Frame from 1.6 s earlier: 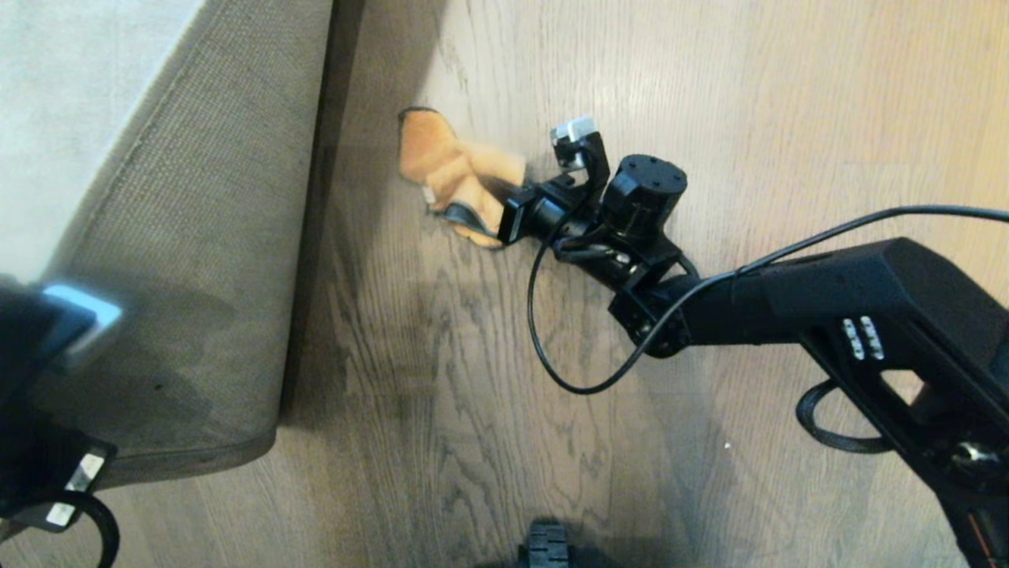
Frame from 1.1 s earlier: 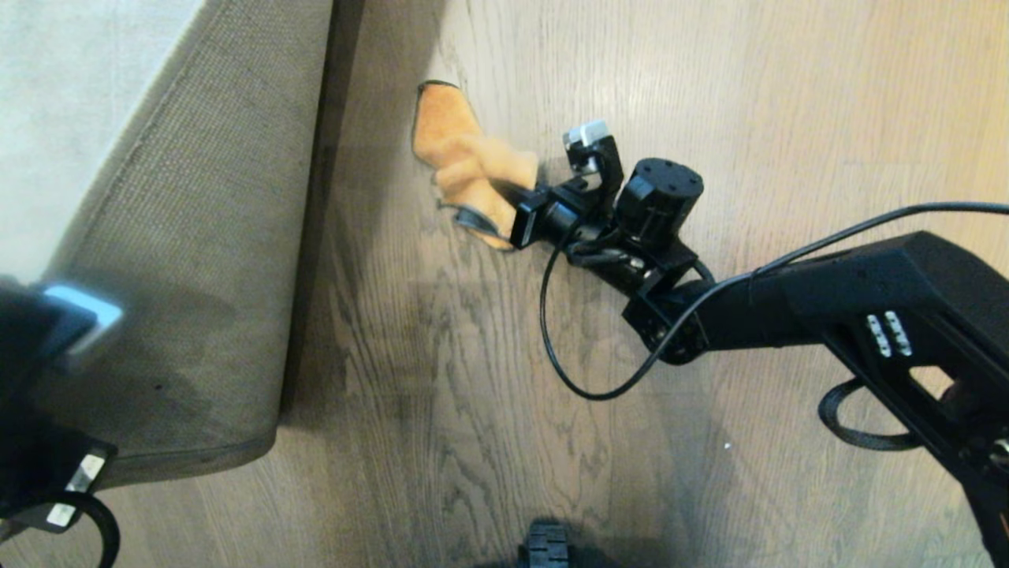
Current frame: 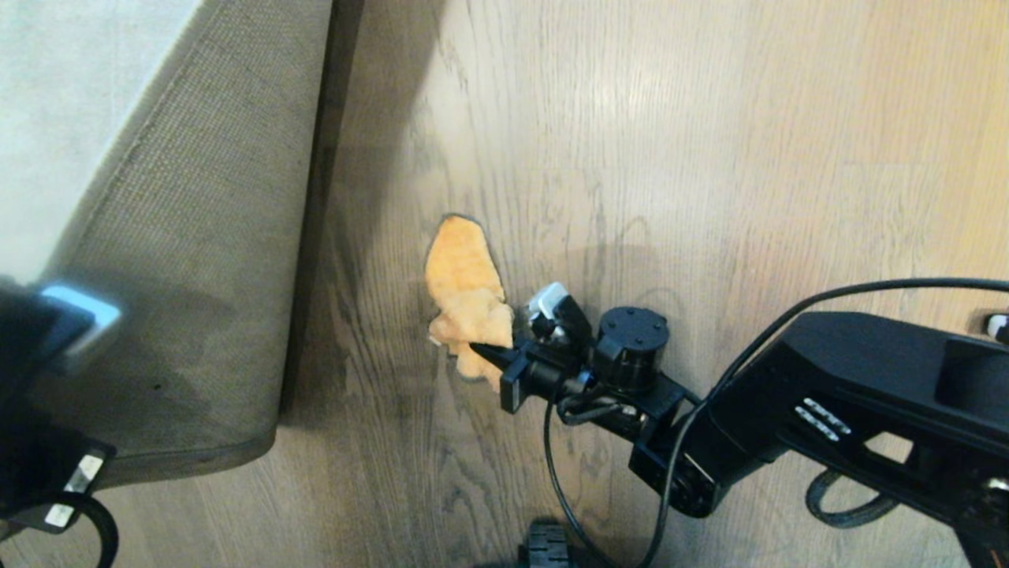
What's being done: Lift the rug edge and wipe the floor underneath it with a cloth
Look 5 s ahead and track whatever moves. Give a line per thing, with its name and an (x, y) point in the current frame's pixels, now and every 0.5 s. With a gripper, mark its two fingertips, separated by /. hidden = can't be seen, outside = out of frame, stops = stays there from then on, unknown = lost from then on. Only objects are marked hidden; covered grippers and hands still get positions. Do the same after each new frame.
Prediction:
orange cloth: (470, 297) (480, 252) (490, 208) (502, 170) (539, 190) (624, 202) (750, 210) (875, 242) (925, 294) (944, 370) (963, 445)
robot's right gripper: (474, 335)/(478, 331) (466, 277)/(469, 274) (491, 206)/(495, 204) (510, 176)/(515, 174) (541, 204)/(546, 202) (619, 212)/(624, 210) (787, 185)/(793, 184) (895, 228)/(902, 226) (955, 278)/(963, 276) (1003, 351)/outside outside

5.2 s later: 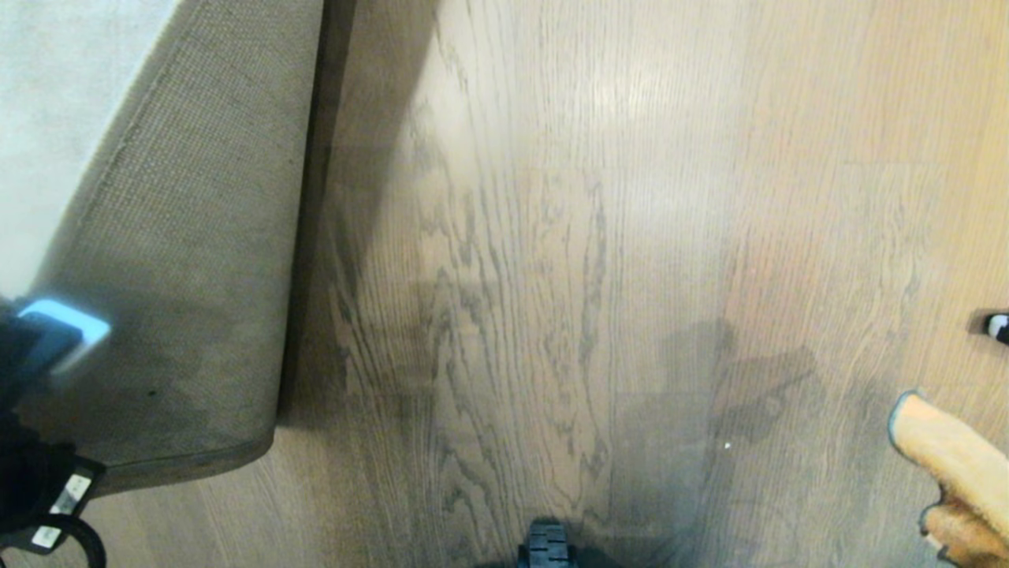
orange cloth: (960, 481) (945, 499) (951, 500) (956, 495) stops
light grey rug: (150, 232) (148, 234) (150, 234) (153, 229) (158, 224) (164, 218) (164, 220) (164, 221) (164, 222) (164, 222) (182, 210)
robot's left gripper: (75, 467)/(86, 470) (71, 472)/(83, 476) (77, 471)/(89, 475) (82, 470)/(94, 473) (113, 443)/(124, 446) (138, 427)/(148, 431) (147, 433)/(158, 437) (151, 436)/(161, 440) (145, 440)/(156, 444) (145, 440)/(155, 444) (117, 436)/(180, 460)

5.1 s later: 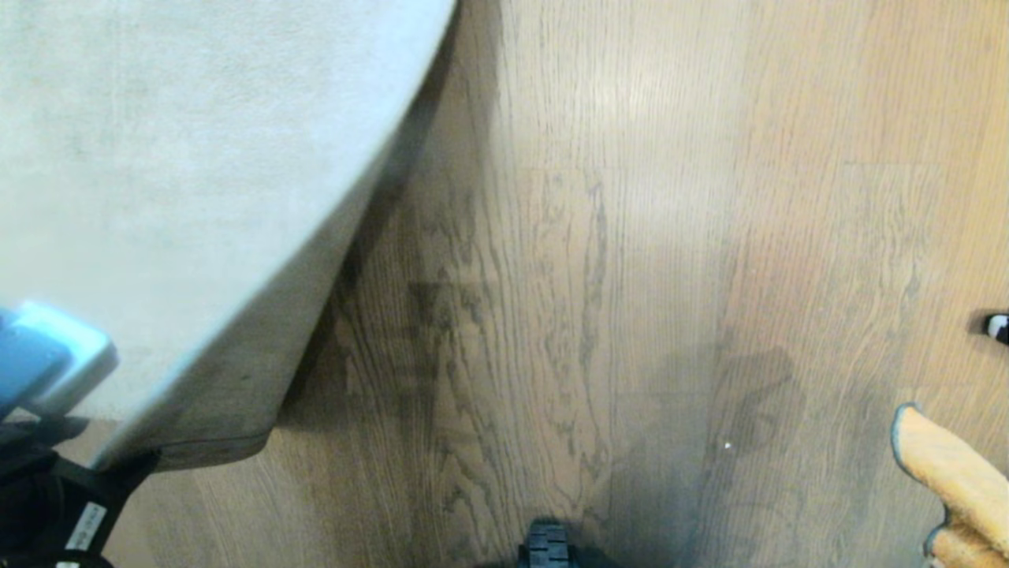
light grey rug: (184, 208) (251, 211) stops
robot's left gripper: (114, 437)/(184, 464) (98, 438)/(206, 477) (102, 460)/(219, 507) (209, 458)/(268, 488) (297, 497)/(299, 498) (335, 511)/(337, 512) (408, 467)/(410, 468) (448, 429)/(449, 430) (466, 424)/(468, 425) (464, 421)/(465, 422) (453, 418)/(455, 419)

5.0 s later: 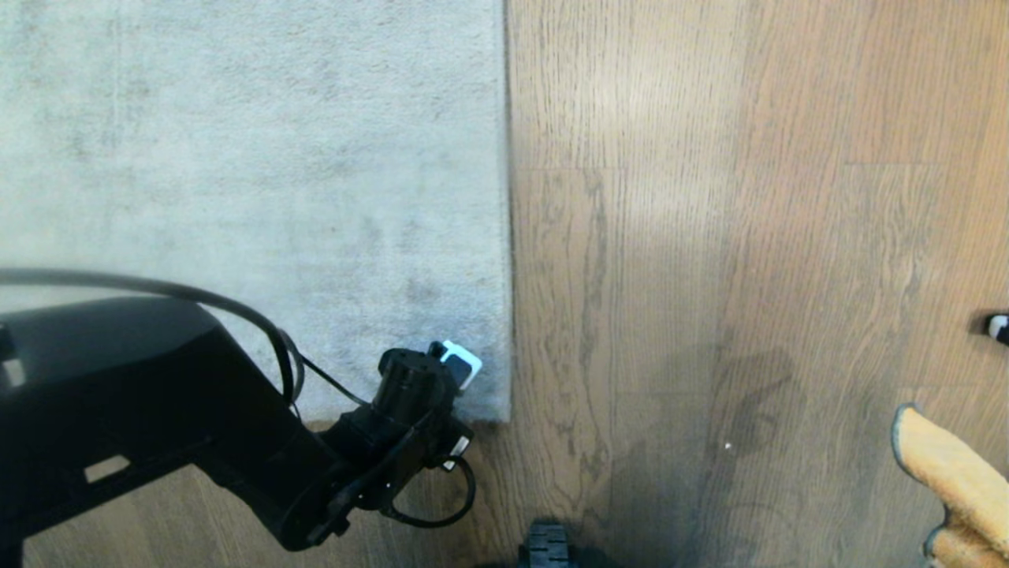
robot's left gripper: (453, 418)/(455, 419) (439, 413)/(440, 414) (455, 406)/(457, 407) (456, 399)/(457, 400) (429, 391)/(431, 392) (369, 400)/(371, 401) (274, 417)/(276, 418) (170, 488)/(173, 489) outside outside outside

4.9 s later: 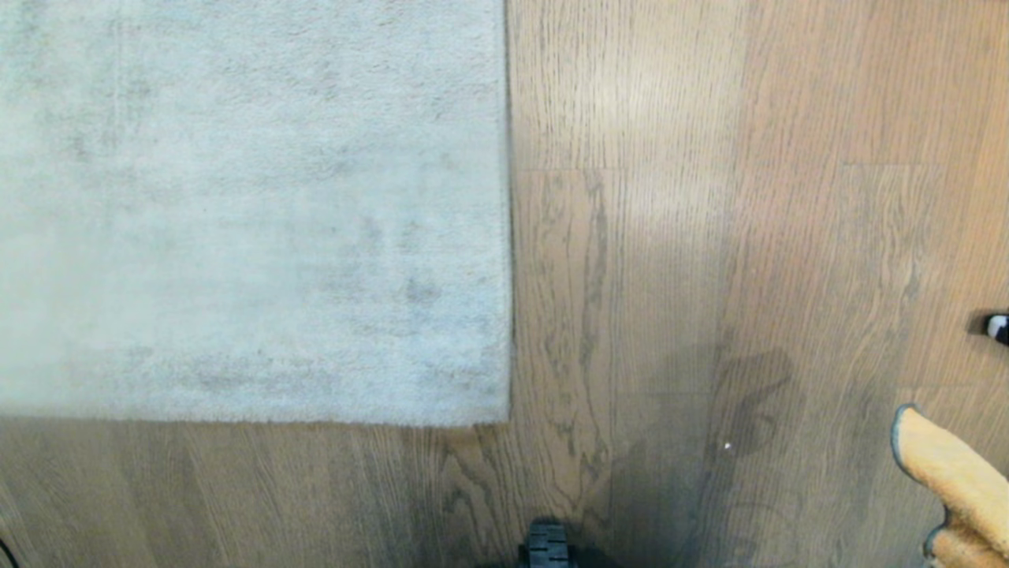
light grey rug: (255, 211) (255, 211) (255, 211) (255, 211) (254, 212) (243, 213) (214, 213) (186, 214) stops

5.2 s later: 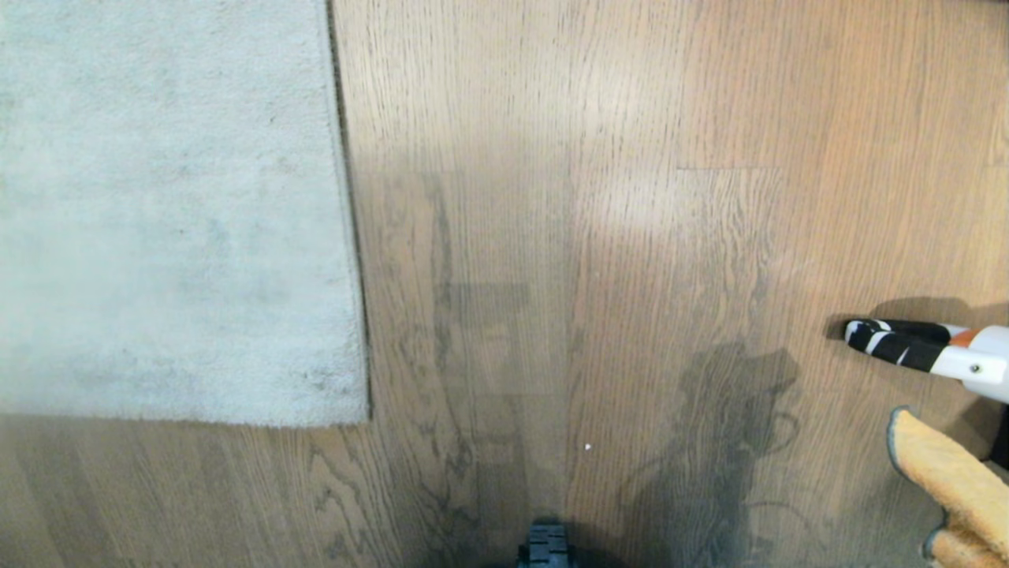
orange cloth: (959, 492) (967, 477) (965, 426) (948, 358) (921, 259) (900, 191) (884, 180) (875, 179) stops
robot's right gripper: outside outside outside outside (960, 242)/(969, 240) (942, 189)/(950, 188) (897, 170)/(904, 170) (877, 187)/(884, 187) (857, 192)/(904, 189) (870, 205)/(951, 201) (902, 258)/(1005, 253)

